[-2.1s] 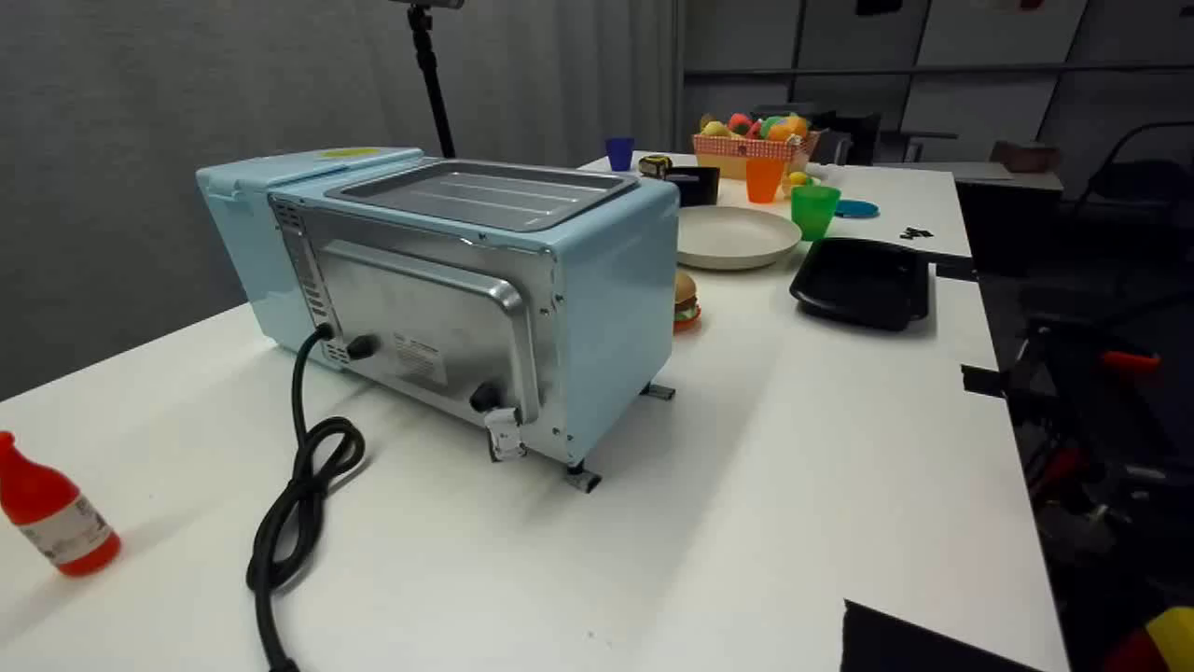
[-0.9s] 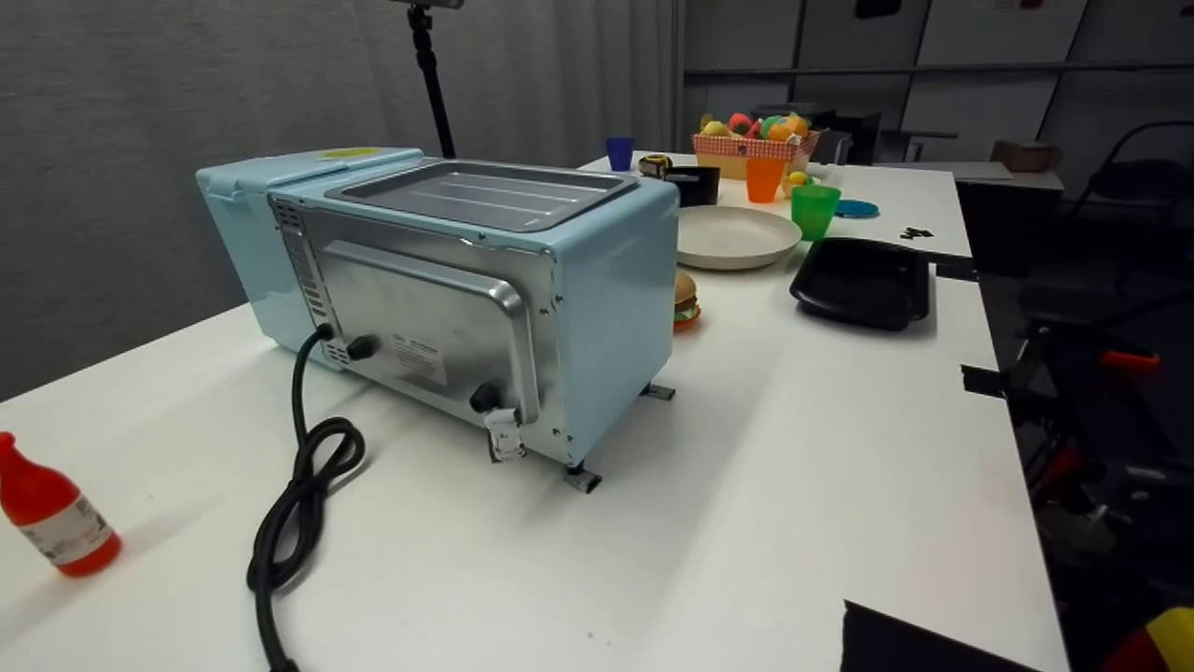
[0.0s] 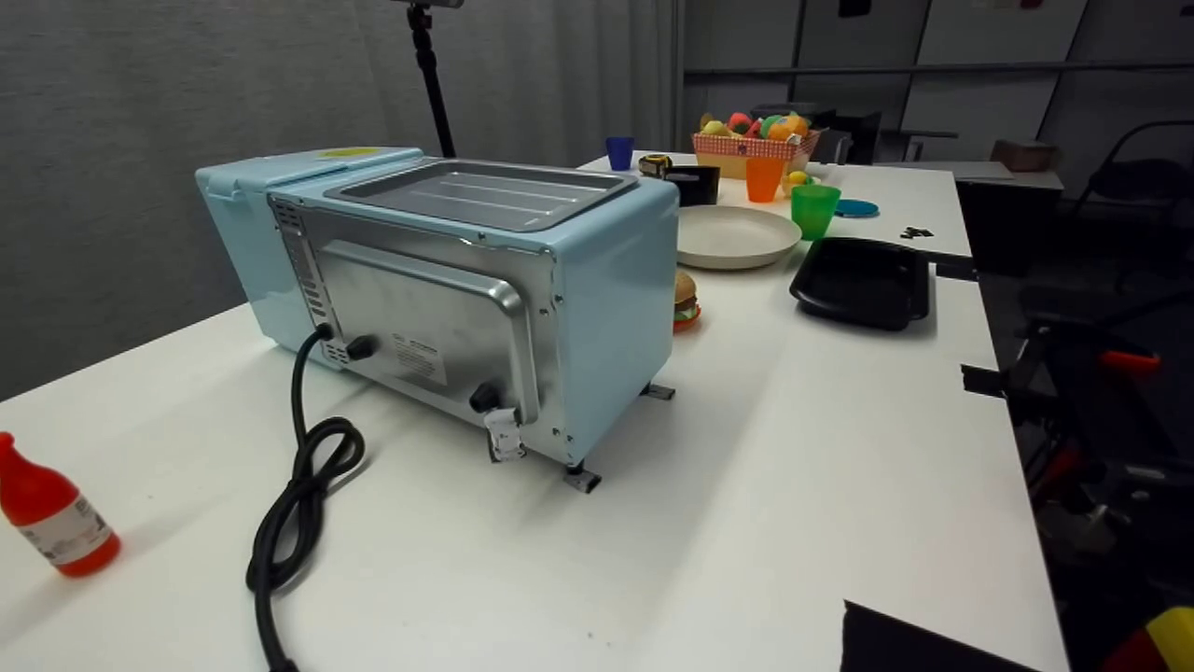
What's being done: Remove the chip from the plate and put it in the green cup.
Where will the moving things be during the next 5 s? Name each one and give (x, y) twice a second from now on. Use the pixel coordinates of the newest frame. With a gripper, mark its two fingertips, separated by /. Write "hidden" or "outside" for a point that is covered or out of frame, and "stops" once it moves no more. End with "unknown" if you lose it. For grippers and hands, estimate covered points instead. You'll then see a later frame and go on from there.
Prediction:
gripper: (853, 16)/outside (829, 19)/(801, 11) (781, 41)/(743, 44) (757, 69)/(716, 77) (757, 67)/(715, 75) (759, 87)/(716, 97) (753, 122)/(709, 132) (728, 142)/(684, 155) (716, 167)/(673, 181) (719, 185)/(677, 200) (725, 199)/(684, 215)

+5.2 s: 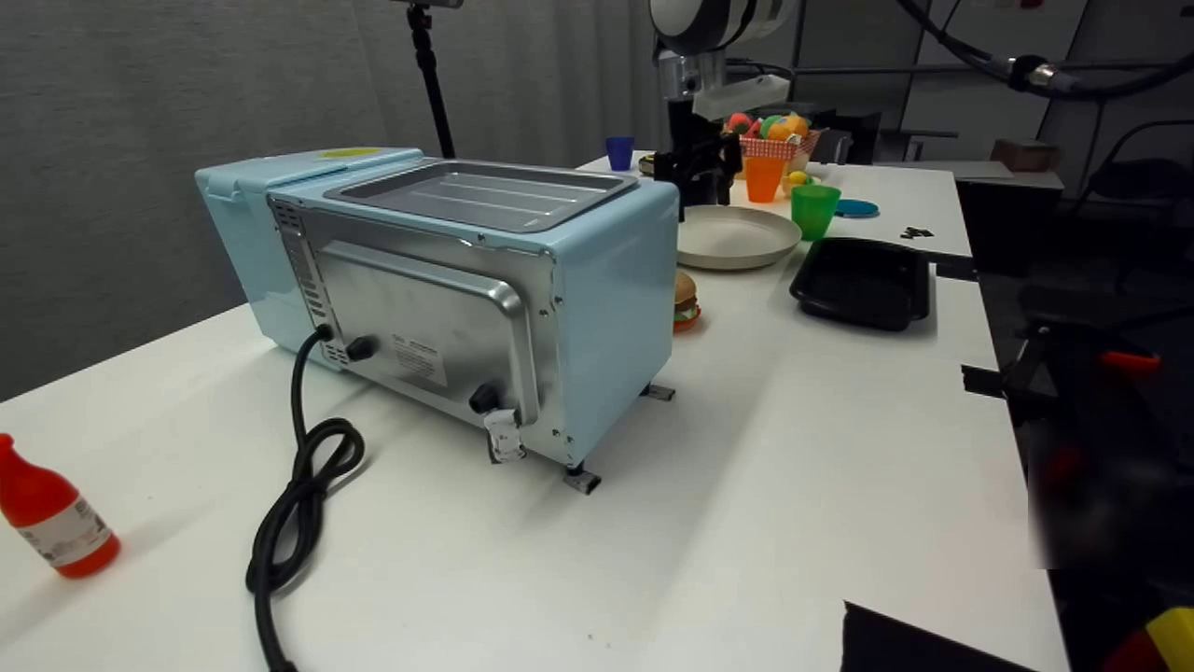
yellow chip: hidden hidden hidden hidden hidden (687, 239) (688, 237) (701, 206) (742, 180) (777, 172) (802, 173)
gripper: (723, 204)/(682, 220) (714, 211)/(674, 229) (711, 224)/(671, 241) (711, 231)/(671, 249) (714, 238)/(676, 255) (703, 245)/(686, 253) (698, 245)/(691, 248) (707, 208)/(700, 211) (746, 178)/(739, 180) (781, 172)/(774, 175) (807, 173)/(799, 175)

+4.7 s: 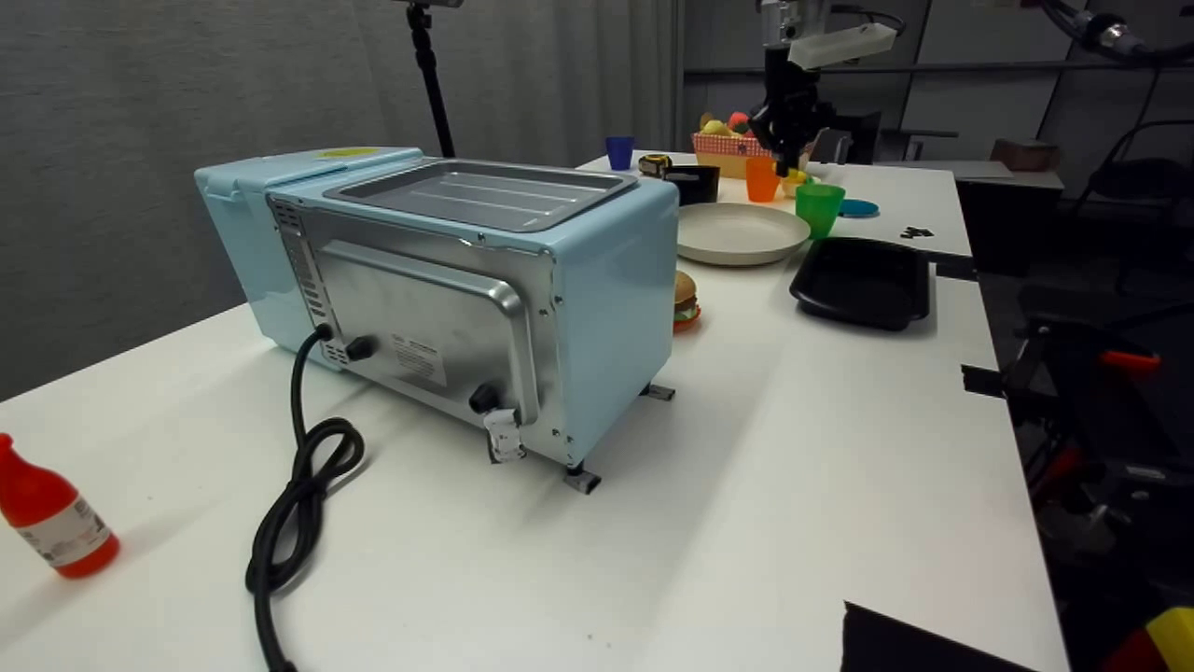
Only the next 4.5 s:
yellow chip: (787, 172) (809, 173) (821, 172) (828, 170) hidden hidden hidden hidden hidden hidden
gripper: (791, 172)/(784, 175) (812, 174)/(804, 176) (823, 171)/(816, 173) (831, 170)/(822, 172) (844, 164)/(807, 171) (835, 148)/(788, 157) (813, 110)/(767, 117) (809, 83)/(763, 90) stops

